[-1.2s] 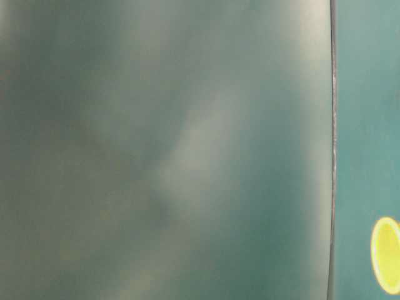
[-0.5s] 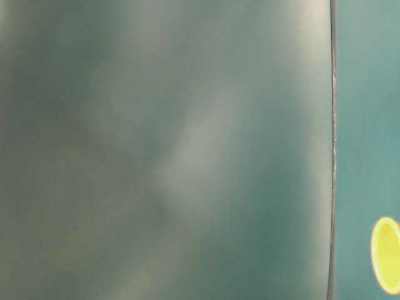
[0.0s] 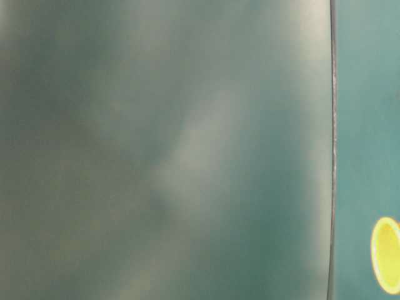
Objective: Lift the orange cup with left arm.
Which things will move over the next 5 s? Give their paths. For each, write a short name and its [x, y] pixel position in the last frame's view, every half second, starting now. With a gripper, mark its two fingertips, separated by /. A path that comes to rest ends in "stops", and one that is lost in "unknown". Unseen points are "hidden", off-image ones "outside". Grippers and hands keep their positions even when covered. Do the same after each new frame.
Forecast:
orange-yellow plastic cup: [391, 255] [391, 255] [391, 255] [391, 253] [391, 249] [392, 247] [391, 242] [377, 237] [356, 236] [326, 244] [279, 254]
black robot gripper: outside outside [399, 299]/[376, 298] [399, 293]/[383, 285] [399, 283]/[393, 265] [399, 272]/[398, 253] [399, 259]/[395, 246] [399, 243]/[381, 240] [395, 232]/[360, 239] [374, 238]/[334, 247] [320, 247]/[293, 254]

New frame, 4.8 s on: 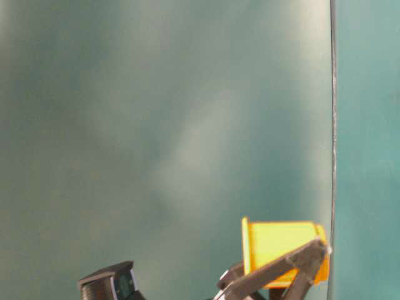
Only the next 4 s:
orange-yellow plastic cup: [284, 254] [272, 255] stops
black robot gripper: [326, 246]/[298, 254] [312, 247]/[288, 255] stops

